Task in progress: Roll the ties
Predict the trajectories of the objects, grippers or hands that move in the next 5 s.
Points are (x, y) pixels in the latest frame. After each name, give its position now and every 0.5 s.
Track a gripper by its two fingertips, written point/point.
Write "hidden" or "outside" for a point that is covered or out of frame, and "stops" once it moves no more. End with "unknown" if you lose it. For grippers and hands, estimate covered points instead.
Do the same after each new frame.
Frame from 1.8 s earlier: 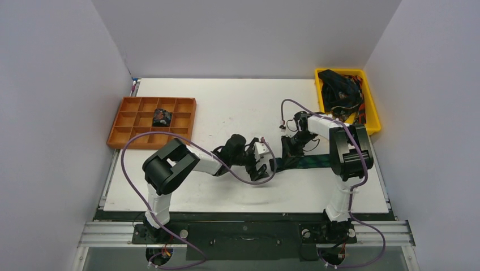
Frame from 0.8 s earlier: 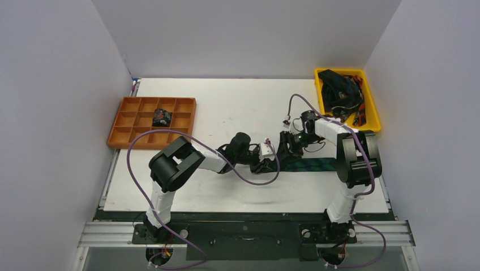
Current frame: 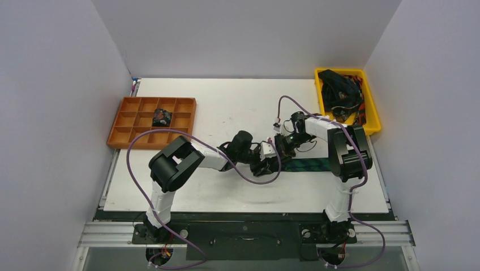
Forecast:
robot's left gripper: (270, 162)/(271, 172) (264, 158)/(268, 175) (264, 152)/(269, 168) (269, 163)/(271, 175) stops

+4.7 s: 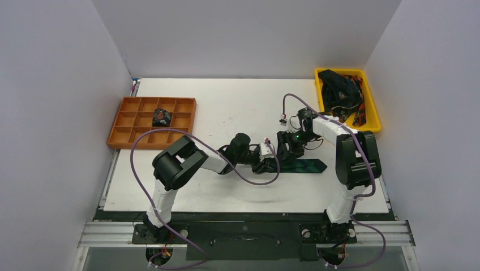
robot's right gripper: (276, 162)/(283, 162) (274, 167)/(275, 167) (276, 170)/(276, 170) (275, 170)/(275, 170) (276, 162)/(283, 164) (272, 164)/(272, 164) (283, 170)/(284, 170) (279, 175)/(279, 175) (275, 175)/(276, 175) (272, 160)/(280, 162) (274, 165)/(275, 165)

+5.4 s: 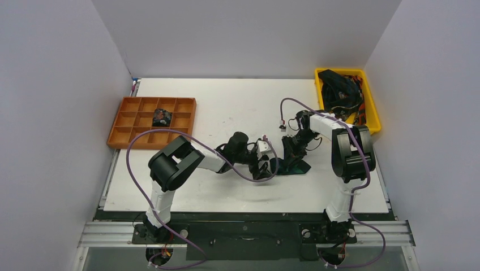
dark green plaid tie: (290, 167) (288, 166) (283, 166) (281, 166) (280, 165) (279, 165) (277, 165) (277, 167) (276, 170) (272, 166) (271, 164)
robot's right gripper: (284, 168)/(285, 168) (283, 168)/(284, 168) (274, 166)/(274, 166) (271, 161)/(277, 163) (264, 165)/(268, 166) (274, 167)/(274, 167) (283, 172)/(284, 172) (283, 172)/(284, 172) (276, 177)/(277, 178) (280, 171)/(285, 173) (273, 157)/(282, 163)

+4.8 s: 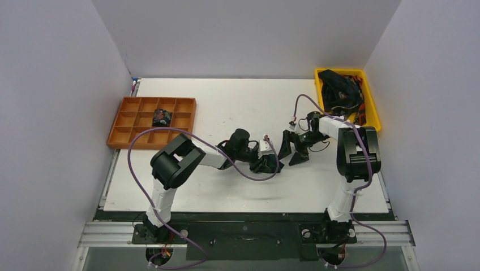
robot's right gripper: (277, 160)/(287, 165) (268, 160)/(275, 166) (268, 161)/(276, 167) (269, 165)/(276, 169) (269, 170)/(277, 174) (269, 167)/(273, 170) (266, 163)/(274, 169) (269, 162)/(270, 163) (268, 166)/(268, 167) (267, 164)/(268, 164) (268, 167)/(274, 169)

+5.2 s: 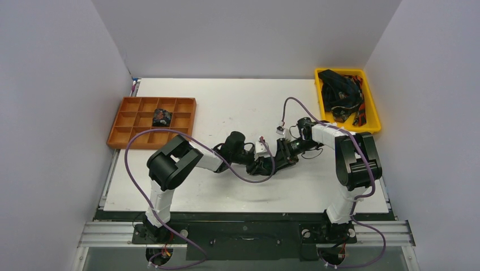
dark green plaid tie: (266, 165) (266, 166) (266, 166) (266, 167) (265, 168) (264, 170) (263, 169) (263, 167) (263, 157) (256, 138) (250, 134)
robot's left gripper: (268, 167)/(268, 171) (267, 164)/(268, 173) (267, 166)/(268, 170) (267, 166)/(267, 170) (267, 166)/(267, 170) (265, 160)/(267, 177) (267, 166)/(267, 183) (265, 164)/(266, 180) (243, 138)/(254, 151) (231, 131)/(239, 128) (241, 134)/(243, 125)
robot's right gripper: (271, 170)/(273, 170) (273, 171)/(273, 171) (276, 170)/(285, 175) (267, 163)/(273, 169) (268, 166)/(272, 169) (271, 171)/(271, 171) (269, 167)/(269, 168) (269, 167)/(269, 167) (268, 158)/(268, 158) (262, 139)/(262, 139) (254, 132)/(254, 132)

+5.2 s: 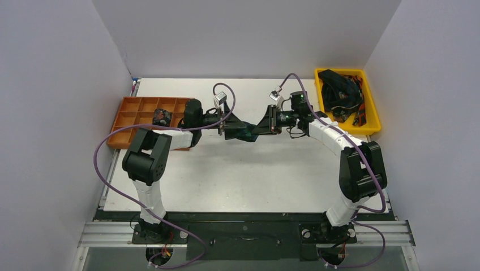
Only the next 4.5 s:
dark green plaid tie: (247, 132) (246, 133) (246, 133) (228, 128) (185, 131) (158, 135) stops
robot's left gripper: (245, 135)/(246, 126) (248, 137)/(249, 129) (248, 136)/(249, 132) (238, 134)/(239, 130) (176, 131)/(182, 128) (152, 139)/(159, 137) (159, 140)/(166, 140) (155, 139)/(167, 138) (153, 137)/(167, 136) (151, 135)/(167, 134)
robot's right gripper: (252, 133)/(252, 133) (251, 133)/(251, 133) (251, 133)/(251, 133) (250, 133)/(257, 137) (257, 128)/(266, 130) stops

